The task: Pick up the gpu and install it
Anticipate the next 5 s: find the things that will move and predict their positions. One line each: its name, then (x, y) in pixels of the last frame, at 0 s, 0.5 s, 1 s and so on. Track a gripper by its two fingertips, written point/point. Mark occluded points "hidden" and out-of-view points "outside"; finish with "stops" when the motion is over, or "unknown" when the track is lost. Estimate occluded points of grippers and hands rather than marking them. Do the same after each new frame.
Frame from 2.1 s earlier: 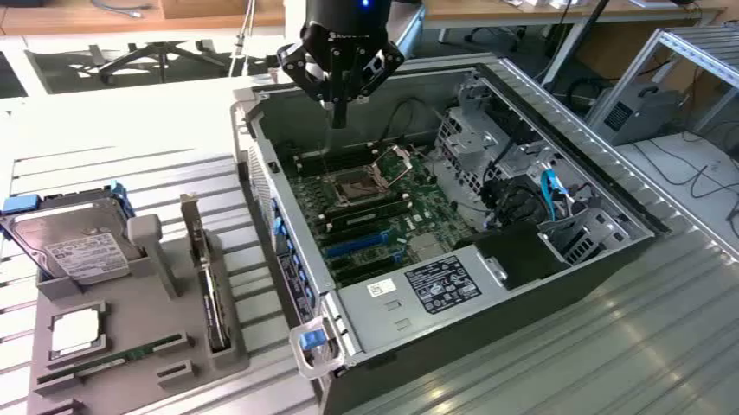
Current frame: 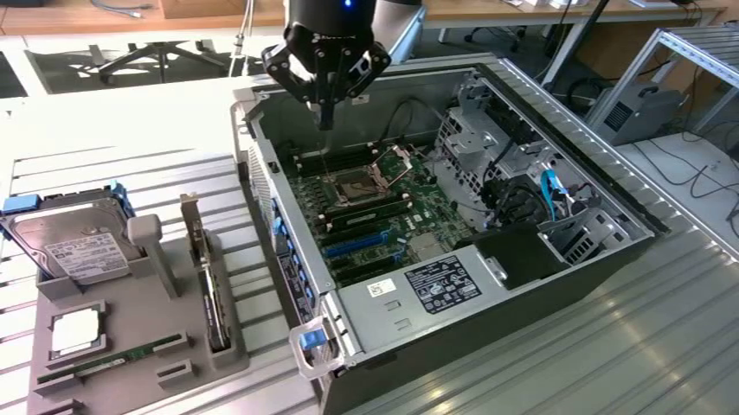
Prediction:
gripper: (324, 123)/(323, 123) (318, 124)/(318, 124) (313, 125)/(312, 125) (309, 126)/(308, 126) (302, 127)/(302, 127) (297, 128)/(296, 128) (292, 128)/(292, 128) (287, 129)/(286, 129) (283, 130)/(283, 130) (280, 130)/(279, 130) (277, 131)/(276, 131)

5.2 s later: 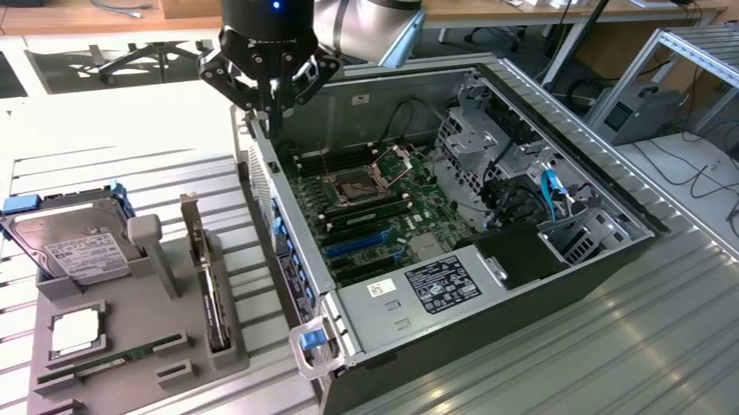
gripper: (275, 131)/(275, 131) (273, 131)/(272, 131) (269, 132)/(269, 132) (266, 132)/(266, 133) (264, 133)/(264, 133) (260, 134)/(259, 134) (253, 135)/(252, 135) (248, 135)/(248, 135) (243, 136)/(243, 136) (236, 137)/(235, 138) (228, 139)/(227, 139)

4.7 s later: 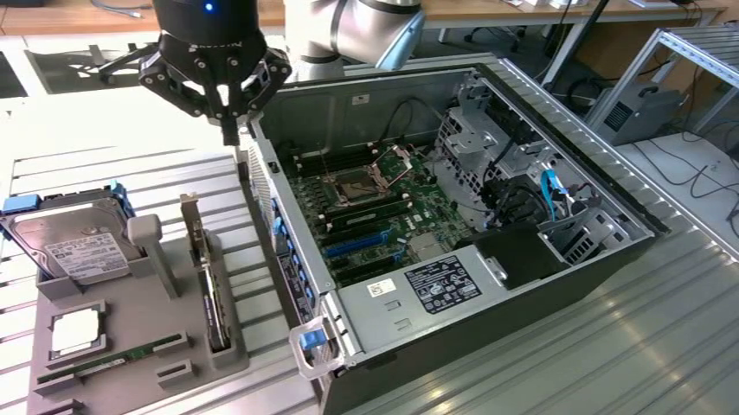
gripper: (232, 138)/(231, 138) (226, 139)/(225, 139) (219, 140)/(219, 140) (212, 141)/(211, 141) (207, 142)/(206, 142) (204, 143)/(204, 143) (201, 143)/(200, 143) (196, 144)/(195, 144) (190, 145)/(190, 145) (184, 146)/(184, 146) (178, 147)/(177, 147)

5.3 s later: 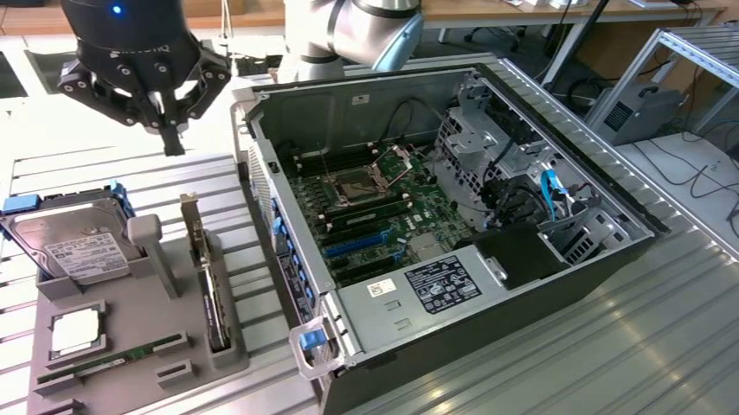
gripper: (175, 147)/(175, 147) (169, 148)/(168, 149) (163, 149)/(162, 149) (158, 150)/(157, 150) (154, 151)/(153, 151) (149, 152)/(148, 152) (142, 153)/(141, 153) (135, 154)/(134, 154) stops

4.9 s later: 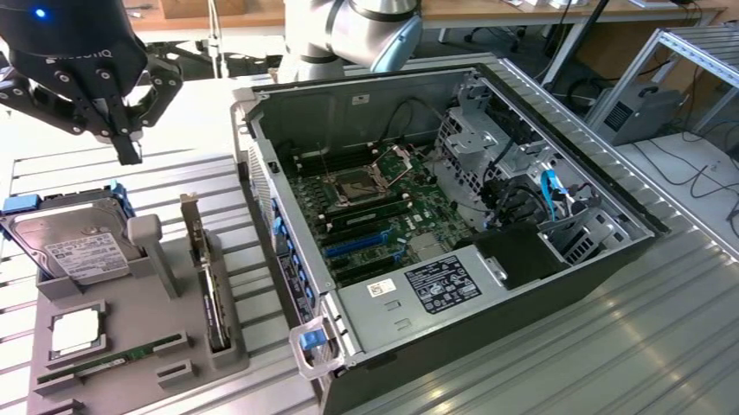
gripper: (133, 157)/(132, 157) (134, 162)/(133, 162) (134, 167)/(134, 167) (135, 171)/(134, 171) (135, 175)/(135, 175) (136, 181)/(135, 181) (137, 183)/(136, 183) (137, 186)/(136, 186) (137, 189)/(137, 189) (138, 192)/(137, 192) (138, 195)/(137, 195)

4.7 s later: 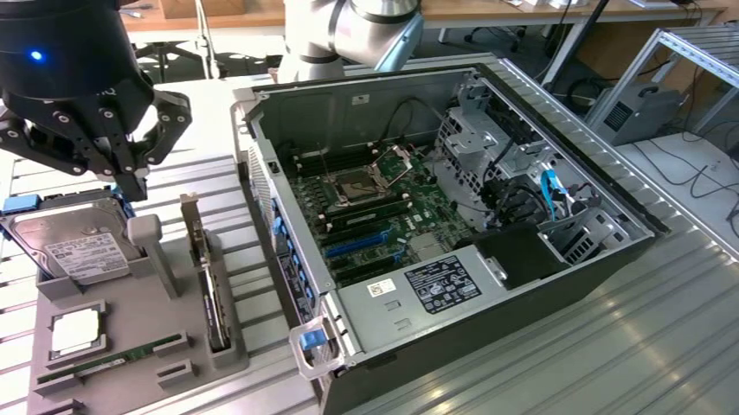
gripper: (138, 193)/(137, 194) (138, 196)/(138, 197) (139, 200)/(138, 200) (139, 203)/(138, 203) (140, 207)/(139, 207) (140, 210)/(139, 211) (140, 213)/(140, 214) (141, 216)/(140, 216) (141, 220)/(140, 220) (142, 223)/(141, 223) (142, 227)/(142, 228)

